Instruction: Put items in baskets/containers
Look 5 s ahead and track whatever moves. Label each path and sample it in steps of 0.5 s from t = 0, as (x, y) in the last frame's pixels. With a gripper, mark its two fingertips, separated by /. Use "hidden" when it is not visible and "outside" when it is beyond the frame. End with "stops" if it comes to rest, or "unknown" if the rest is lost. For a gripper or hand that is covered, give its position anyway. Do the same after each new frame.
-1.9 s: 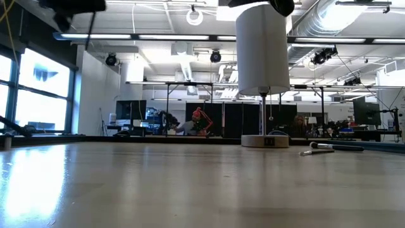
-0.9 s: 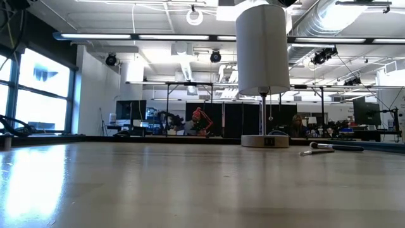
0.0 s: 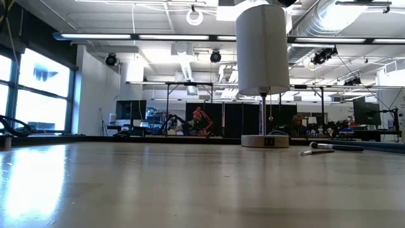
small makeup brush: (317, 152) (317, 152) (317, 152) (317, 152) (317, 152) (317, 152) (317, 152) (317, 152) (319, 152) (316, 141) (267, 94)
robot's left gripper: outside outside (156, 0)/outside (164, 49)/(165, 46) (163, 57)/(162, 53) (164, 58)/(164, 53) (169, 75)/(171, 72) (171, 81)/(173, 77) (171, 79)/(173, 76) (171, 79)/(173, 76) (191, 52)/(192, 45)
robot's right gripper: outside outside outside (277, 61)/(282, 64) (281, 95)/(281, 96) (288, 107)/(285, 106) (309, 139)/(298, 137) (301, 142)/(289, 140) (308, 161)/(297, 159) (300, 157)/(300, 157) (254, 74)/(254, 74)

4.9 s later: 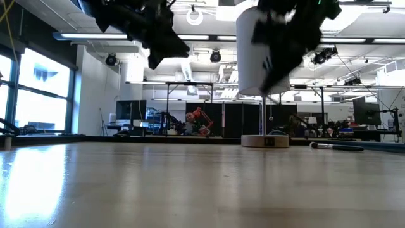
small makeup brush: (271, 99) (251, 75) (231, 52) (210, 28) (208, 30) (175, 32) (121, 18) (68, 4) hidden hidden hidden
robot's left gripper: (188, 57)/(189, 52) (206, 34)/(207, 21) (215, 22)/(220, 9) (216, 20)/(219, 12) (218, 17)/(218, 16) (187, 22)/(187, 22) (146, 16)/(146, 16) outside outside outside outside
robot's right gripper: (263, 96)/(263, 96) (231, 8)/(231, 8) outside outside outside/(213, 0) (218, 6)/(221, 16) (241, 44)/(241, 45) (247, 28)/(247, 28) (251, 19)/(251, 19) (246, 17)/(246, 18) (243, 15)/(243, 16)

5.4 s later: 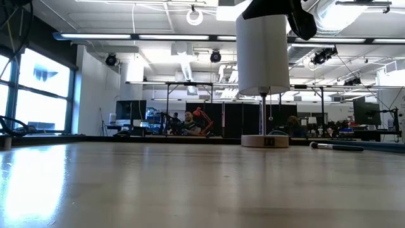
large makeup brush: (337, 147) (337, 147) (337, 147) (337, 147) (337, 147) (337, 147) (337, 147) (348, 147) (367, 146) (291, 71) (257, 21)
robot's left gripper: outside outside outside (156, 29)/(156, 18) (200, 41)/(202, 31) (204, 47)/(207, 41) (204, 49)/(205, 42) (204, 49)/(205, 42) (207, 47)/(209, 39) (222, 39)/(224, 30) (253, 14)/(256, 5)
robot's right gripper: (243, 16)/(243, 16) (244, 18)/(244, 18) (263, 48)/(264, 48) (291, 81)/(292, 81) (336, 134)/(344, 133) (315, 132)/(324, 131) (312, 143)/(319, 141) (321, 154)/(322, 154) (359, 146)/(359, 146) (269, 54)/(269, 54) outside

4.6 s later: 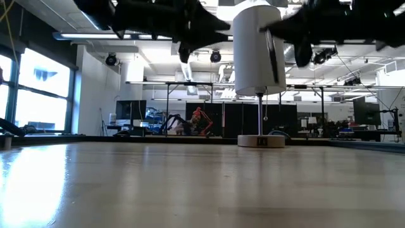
large makeup brush: (271, 52) (254, 13) (254, 10) (255, 11) (248, 15) (201, 5) hidden hidden hidden hidden hidden
robot's left gripper: (228, 37)/(230, 28) (257, 7)/outside (267, 6)/outside (270, 6)/(271, 3) (268, 17)/(269, 14) outside outside outside outside outside outside
robot's right gripper: (264, 31)/(264, 31) outside outside outside outside (269, 3)/(268, 17) (247, 39)/(247, 40) (185, 24)/(185, 25) (178, 17)/(178, 17) (179, 17)/(179, 17) (180, 21)/(180, 22)

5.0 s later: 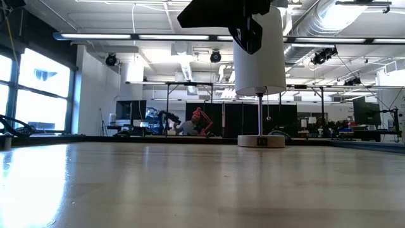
robot's left gripper: outside outside (119, 3)/(119, 3) (144, 49)/(144, 49) (119, 49)/(119, 49) (106, 40)/(106, 40) (96, 58)/(96, 58) stops
robot's right gripper: (180, 21)/(180, 22) (187, 42)/(187, 42) (236, 72)/(236, 72) (285, 52)/(285, 52) (290, 57)/(290, 57) (286, 62)/(286, 62) (286, 63)/(286, 63) (289, 63)/(289, 63) (313, 62)/(313, 62) (337, 37)/(337, 37) (330, 49)/(330, 49)

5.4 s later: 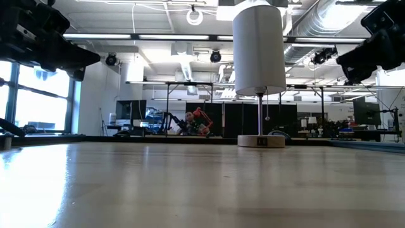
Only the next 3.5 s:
robot's right gripper: (338, 61)/(338, 61) (340, 71)/(340, 71) (331, 75)/(331, 75) stops

